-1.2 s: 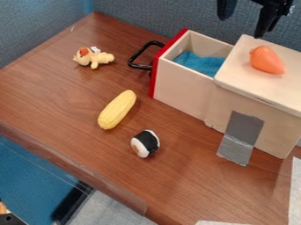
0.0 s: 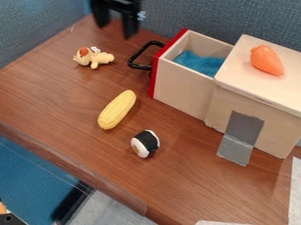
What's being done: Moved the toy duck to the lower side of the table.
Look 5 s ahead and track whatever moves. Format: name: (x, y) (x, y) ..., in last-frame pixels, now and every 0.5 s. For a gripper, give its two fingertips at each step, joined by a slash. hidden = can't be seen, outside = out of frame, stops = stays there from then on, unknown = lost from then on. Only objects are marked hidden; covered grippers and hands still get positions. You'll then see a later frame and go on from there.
yellow plush duck: (94, 58) (94, 58) (94, 58) (93, 57) (93, 59) (93, 61) (93, 61) (94, 59) (96, 54) (82, 68) (56, 99)
black robot gripper: (102, 27)/(128, 38) (72, 32)/(97, 43) (64, 35)/(89, 47) (57, 39)/(81, 52) (65, 38)/(87, 52) (75, 47)/(97, 59) (73, 56)/(97, 66) (75, 58)/(94, 64) (78, 54)/(92, 57) (63, 70)/(77, 73) (36, 102)/(52, 104)

